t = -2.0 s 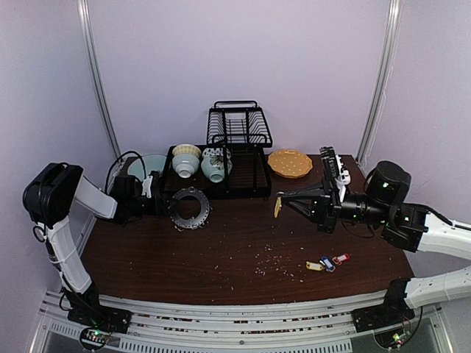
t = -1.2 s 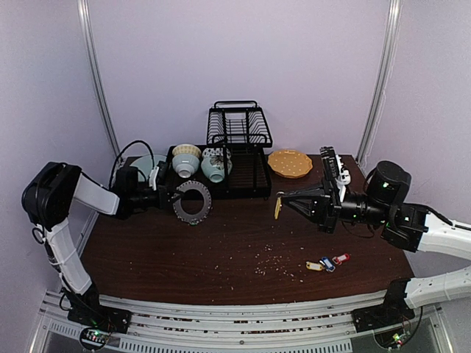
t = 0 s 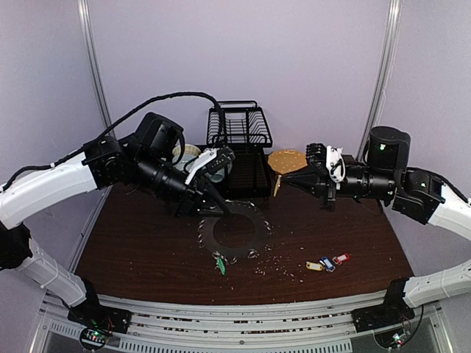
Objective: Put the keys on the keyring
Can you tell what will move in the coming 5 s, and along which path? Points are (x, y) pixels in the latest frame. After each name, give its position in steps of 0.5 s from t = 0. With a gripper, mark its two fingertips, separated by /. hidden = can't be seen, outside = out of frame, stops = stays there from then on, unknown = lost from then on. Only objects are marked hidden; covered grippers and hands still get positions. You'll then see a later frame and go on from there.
large metal keyring disc: (234, 231) (242, 231) (246, 230) (246, 229) stops
key with yellow tag: (277, 185) (275, 197) (272, 203) (276, 201) (278, 206) (276, 208) (276, 207) (276, 207) (274, 207) (274, 207) hidden
key with green tag: (221, 265) (227, 264) (229, 262) stops
robot's left gripper: (228, 212)/(228, 212) (238, 218)/(238, 218) (241, 211)/(241, 212) stops
robot's right gripper: (283, 178)/(283, 178) (284, 199)/(284, 199) (278, 198)/(278, 198) (284, 193)/(284, 193) (282, 205)/(282, 205) (280, 206)/(280, 206) (279, 207)/(279, 207) (278, 208)/(278, 208) (279, 209)/(279, 209) (277, 207)/(277, 207) (274, 204)/(274, 204)

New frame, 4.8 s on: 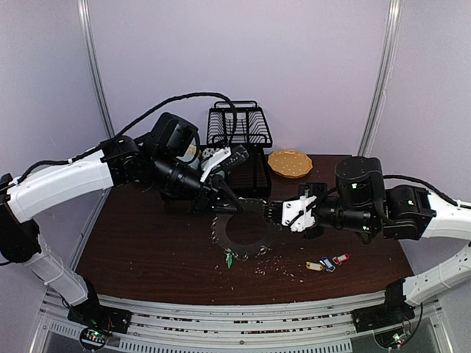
large metal keyring disc: (246, 228) (248, 224) (247, 224) (246, 225) (246, 227) (245, 228) (242, 228) (238, 229) (236, 230) (235, 228) (235, 224)
key with green tag: (229, 260) (234, 257) (232, 256) (231, 258) (230, 260) (230, 260) (226, 260) (221, 259) (219, 260) (219, 258) (221, 256)
robot's left gripper: (242, 210)/(242, 210) (243, 205)/(244, 206) (243, 205)/(243, 206) (241, 209)/(241, 210) (241, 208)/(241, 209) (241, 209)/(241, 210) (238, 212)/(238, 213) (233, 212)/(233, 213) (232, 214)/(232, 215) (232, 211)/(232, 212) (231, 205)/(232, 206)
robot's right gripper: (274, 205)/(274, 205) (280, 202)/(280, 202) (278, 205)/(278, 205) (276, 205)/(276, 205) (276, 204)/(276, 204) (277, 207)/(277, 207) (272, 210)/(272, 210) (269, 214)/(269, 214) (268, 218)/(268, 218) (267, 211)/(267, 211) (265, 204)/(265, 204)

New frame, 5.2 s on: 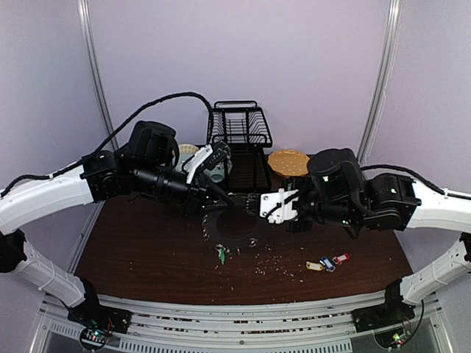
large metal keyring disc: (235, 222) (235, 228) (236, 232) (236, 228) (231, 232) (233, 233) (235, 233) (237, 232) (239, 230) (241, 226) (242, 220)
robot's left gripper: (233, 204)/(233, 204) (236, 208)/(237, 209) (234, 215)/(234, 216) (235, 209)/(235, 210) (230, 216)/(230, 217) (231, 214)/(231, 215) (232, 215)/(232, 216) (234, 213)/(234, 215) (235, 212)/(235, 213) (236, 209)/(236, 210) (234, 203)/(234, 204)
robot's right gripper: (265, 201)/(265, 201) (267, 206)/(267, 206) (264, 215)/(264, 215) (264, 207)/(264, 207) (260, 216)/(260, 216) (261, 214)/(261, 212) (261, 214)/(261, 211) (265, 215)/(266, 200) (270, 218)/(270, 196) (271, 216)/(272, 204) (283, 217)/(284, 198)

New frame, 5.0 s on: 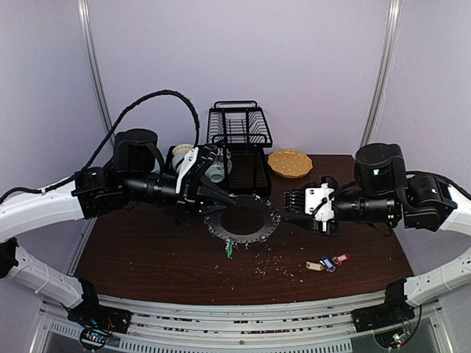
large metal keyring disc: (242, 219) (244, 218) (244, 218) (244, 219) (244, 219) (243, 218) (242, 219) (234, 221) (231, 228) (234, 236) (235, 239)
key with green tag: (229, 250) (231, 249) (232, 250) (232, 250) (232, 250) (232, 250) (231, 250) (224, 251) (222, 261) (222, 266) (223, 268)
robot's left gripper: (234, 203)/(234, 204) (235, 202)/(235, 203) (235, 202)/(235, 203) (235, 202)/(235, 203) (235, 202)/(235, 204) (235, 202)/(235, 204) (234, 201)/(234, 202) (222, 203)/(222, 204) (221, 209)/(220, 210) (225, 216)/(224, 218) (225, 218)/(225, 219)
robot's right gripper: (283, 217)/(284, 199) (276, 217)/(276, 207) (279, 209)/(279, 200) (274, 208)/(274, 201) (274, 208)/(274, 204) (276, 207)/(276, 205) (285, 200)/(285, 194) (292, 191)/(294, 183) (276, 236)/(274, 211) (272, 247)/(268, 220) (270, 245)/(268, 225)

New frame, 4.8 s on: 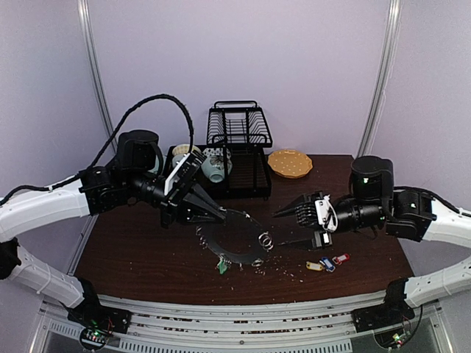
robot's right gripper: (276, 244)/(272, 218) (268, 243)/(265, 221) (265, 236)/(264, 231) (278, 227)/(277, 218) (282, 231)/(282, 216) (275, 250)/(272, 233) (280, 246)/(278, 228) (272, 252)/(269, 231) (267, 251)/(264, 237) (267, 246)/(264, 231) (266, 243)/(265, 237)

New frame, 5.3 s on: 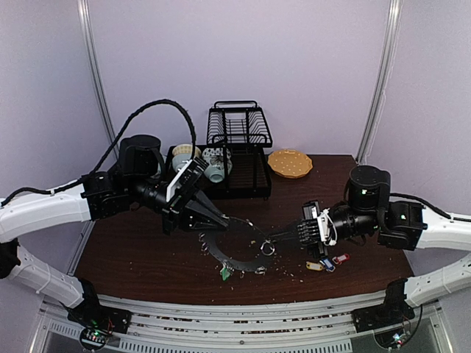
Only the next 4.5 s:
large metal keyring disc: (236, 244) (239, 240) (240, 236) (238, 235) (237, 235) (237, 234) (236, 235) (236, 235) stops
key with yellow tag: (257, 242) (266, 231) (267, 222) (265, 218) (263, 217) (263, 217) (262, 218) (262, 219) (260, 217) (259, 214)
key with green tag: (225, 273) (226, 269) (226, 266) (224, 265) (222, 265) (224, 263) (223, 264) stops
robot's left gripper: (227, 225)/(227, 227) (231, 222)/(230, 223) (231, 219)/(231, 220) (229, 216)/(228, 218) (229, 218)/(228, 220) (229, 217)/(229, 218) (228, 216)/(228, 217) (227, 218)/(227, 219) stops
robot's right gripper: (266, 240)/(266, 239) (270, 228)/(270, 228) (271, 220)/(271, 220) (271, 215)/(271, 215) (269, 216)/(269, 216) (265, 218)/(265, 218) (264, 219)/(264, 219) (267, 219)/(267, 219) (264, 217)/(264, 217) (263, 216)/(263, 216)

